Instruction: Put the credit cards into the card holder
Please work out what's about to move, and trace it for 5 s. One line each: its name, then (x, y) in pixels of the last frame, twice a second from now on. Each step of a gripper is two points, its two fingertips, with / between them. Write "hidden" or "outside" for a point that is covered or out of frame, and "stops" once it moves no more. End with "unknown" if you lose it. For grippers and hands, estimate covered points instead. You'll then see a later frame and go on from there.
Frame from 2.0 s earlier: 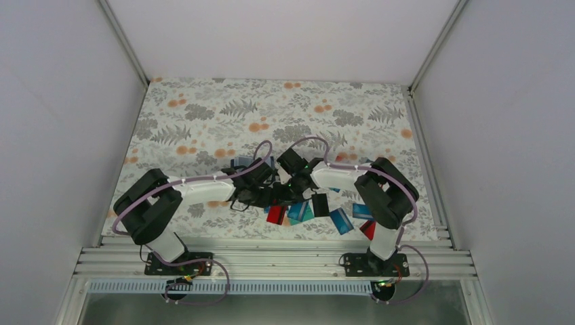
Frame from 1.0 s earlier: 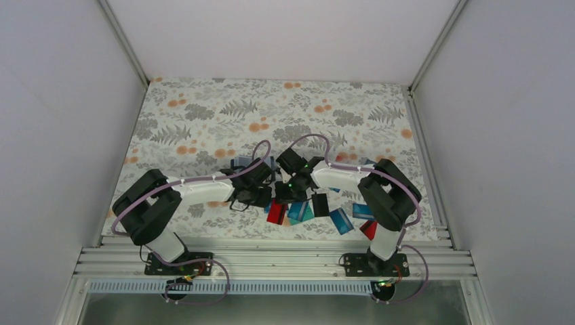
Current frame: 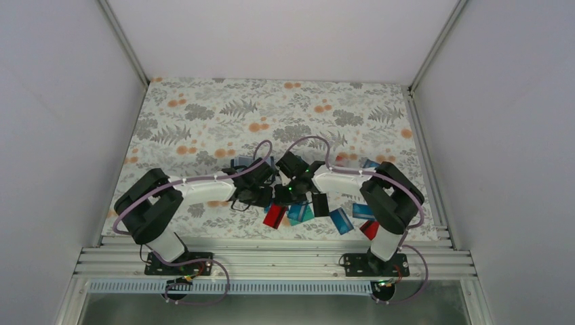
red credit card: (275, 215) (271, 219) (265, 223) (256, 234) (256, 234) (256, 234) hidden (256, 234) hidden (261, 230) hidden
robot's left gripper: (264, 200)/(269, 201) (263, 200)/(269, 201) (259, 202)/(265, 203) (259, 208)/(264, 208) (259, 205)/(267, 206) (237, 225)/(252, 228) (244, 233)/(264, 247) (247, 230)/(264, 246) (244, 230)/(257, 244) (248, 236)/(253, 241) (254, 237)/(255, 238)
robot's right gripper: (275, 204)/(280, 203) (270, 209)/(275, 208) (267, 212)/(272, 211) (262, 223)/(267, 221) (264, 220)/(272, 218) (270, 234)/(278, 236) (281, 222)/(291, 225) (295, 225)/(305, 229) (299, 227)/(308, 231) stops

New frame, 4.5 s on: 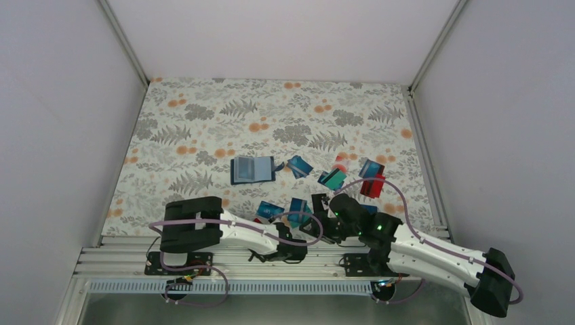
red credit card: (261, 230) hidden hidden (255, 154) (251, 156) (247, 163) (248, 168) stops
robot's left gripper: (249, 236)/(253, 241) (255, 237)/(255, 237) (265, 228)/(265, 228) (264, 175)/(265, 175) (245, 159)/(245, 159) (246, 167)/(247, 167) stops
robot's right gripper: (300, 227)/(309, 232) (300, 227)/(310, 232) (299, 222)/(309, 227) (294, 188)/(302, 193) (275, 161)/(281, 164) (271, 162)/(274, 163) (278, 171)/(280, 172) (278, 171)/(280, 172) (275, 166)/(280, 168) stops

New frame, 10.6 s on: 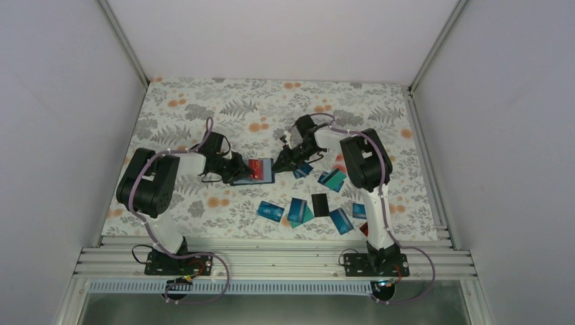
robot's left gripper: (253, 173)/(253, 173) (254, 174)/(261, 169) (249, 169)/(262, 164) (253, 167)/(268, 165) (248, 161)/(267, 158) (223, 170)/(243, 164) (228, 168)/(245, 162) (231, 162)/(247, 156) (236, 160)/(251, 153) (251, 156)/(266, 151) (263, 164)/(271, 161)

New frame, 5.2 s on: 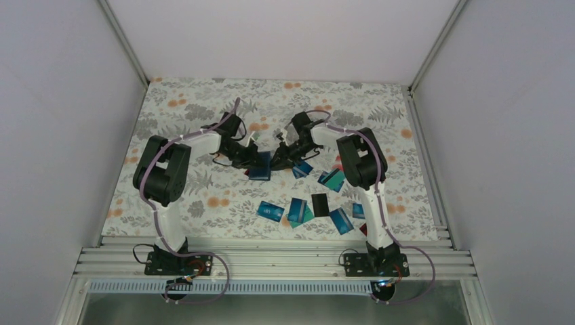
robot's right gripper: (271, 167)/(273, 168) (275, 162)/(281, 164) (279, 159)/(284, 161) (287, 159)/(292, 160) (286, 163)/(290, 164) (286, 166)/(288, 166) (286, 166)/(287, 167) (276, 164)/(277, 164) (268, 167)/(269, 167) (262, 167)/(268, 168) (265, 158)/(269, 159)

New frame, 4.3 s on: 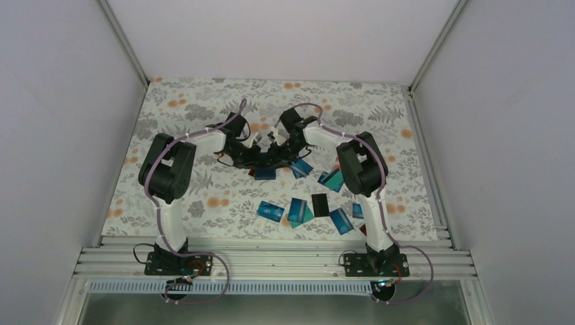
robot's left gripper: (265, 167)/(265, 167) (264, 167)/(265, 167) (264, 166)/(264, 166) (263, 158)/(266, 158) (263, 161)/(266, 161) (263, 161)/(266, 161) (263, 160)/(267, 160) (265, 157)/(274, 156) (271, 159)/(279, 158) (277, 158)/(280, 158) (276, 161)/(277, 161)
robot's right gripper: (264, 168)/(269, 169) (260, 161)/(265, 163) (285, 158)/(287, 159) (279, 162)/(280, 162) (274, 166)/(275, 166) (271, 176)/(272, 176) stops

